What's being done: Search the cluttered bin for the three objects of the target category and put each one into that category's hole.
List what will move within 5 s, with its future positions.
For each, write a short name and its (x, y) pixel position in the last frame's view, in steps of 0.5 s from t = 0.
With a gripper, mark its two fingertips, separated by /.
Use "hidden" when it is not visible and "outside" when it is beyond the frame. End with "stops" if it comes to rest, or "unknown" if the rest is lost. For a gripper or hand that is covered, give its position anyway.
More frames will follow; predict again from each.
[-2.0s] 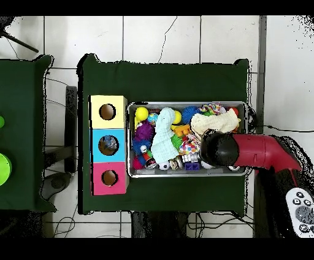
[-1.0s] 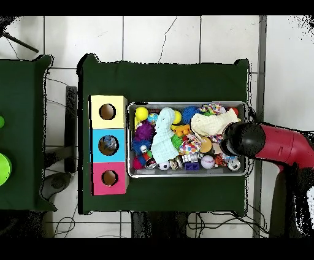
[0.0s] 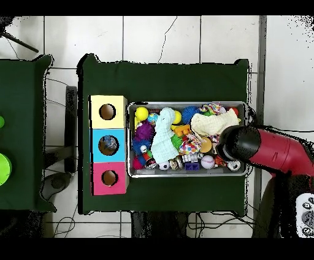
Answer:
gripper: (241, 143)/(241, 143) (234, 139)/(242, 147) (230, 140)/(237, 149) (228, 142)/(235, 151) (229, 143)/(235, 151) (228, 136)/(233, 144) (227, 134)/(233, 142) (227, 132)/(233, 140) (231, 132)/(237, 141) (242, 138)/(247, 147) (251, 145)/(256, 154)

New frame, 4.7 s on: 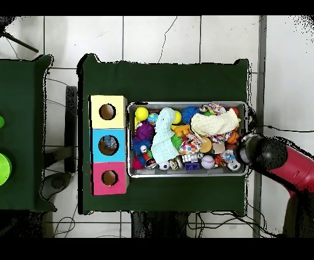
gripper: (247, 141)/(252, 150) (250, 149)/(255, 158) (242, 154)/(247, 163) (234, 157)/(239, 166) (230, 160)/(235, 168) (229, 160)/(234, 168) (230, 159)/(235, 168) (234, 158)/(238, 166) (232, 154)/(237, 162) (230, 150)/(235, 158) (231, 146)/(235, 154)

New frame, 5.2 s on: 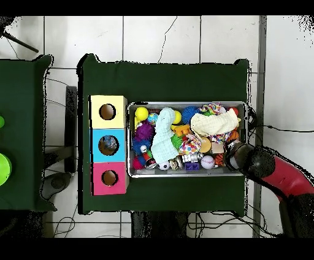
gripper: (230, 145)/(234, 150) (231, 144)/(234, 148) (232, 145)/(235, 149) (236, 142)/(240, 147) (240, 141)/(244, 145) (224, 153)/(227, 157) (198, 166)/(202, 170) (183, 173)/(187, 178) (173, 174)/(177, 178) (167, 175)/(171, 180) (158, 176)/(162, 180)

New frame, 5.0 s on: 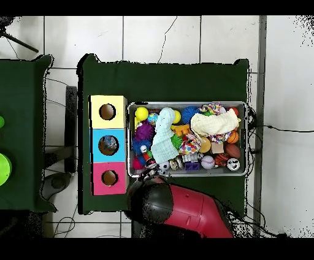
gripper: (158, 176)/(162, 180) (151, 172)/(155, 177) (150, 166)/(154, 171) (147, 163)/(152, 168) (148, 161)/(152, 166) (151, 161)/(156, 166) (152, 161)/(156, 166) (151, 160)/(156, 165) (151, 158)/(155, 163) (148, 159)/(152, 164) (148, 162)/(152, 167)

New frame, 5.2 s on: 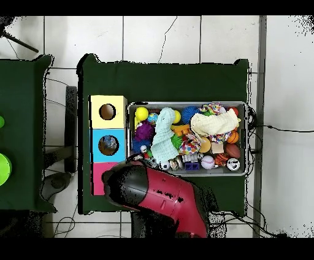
gripper: (148, 163)/(152, 168) (150, 164)/(153, 169) (140, 163)/(144, 168) (131, 160)/(136, 165) (125, 154)/(129, 159) (123, 140)/(127, 146) (120, 130)/(124, 135) (109, 128)/(113, 133) (98, 130)/(102, 135) (100, 135)/(103, 141) (114, 136)/(117, 142)

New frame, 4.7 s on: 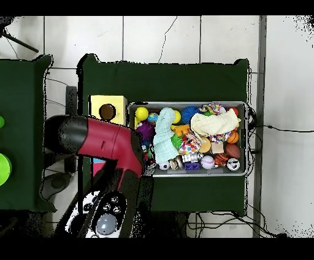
gripper: (104, 136)/(107, 142) (119, 136)/(121, 142) (122, 137)/(125, 143) (118, 139)/(121, 144) (114, 140)/(116, 145) (112, 140)/(114, 145) (110, 140)/(113, 145) (107, 143)/(110, 148) (107, 146)/(110, 151) (108, 146)/(110, 152) (110, 145)/(112, 150)

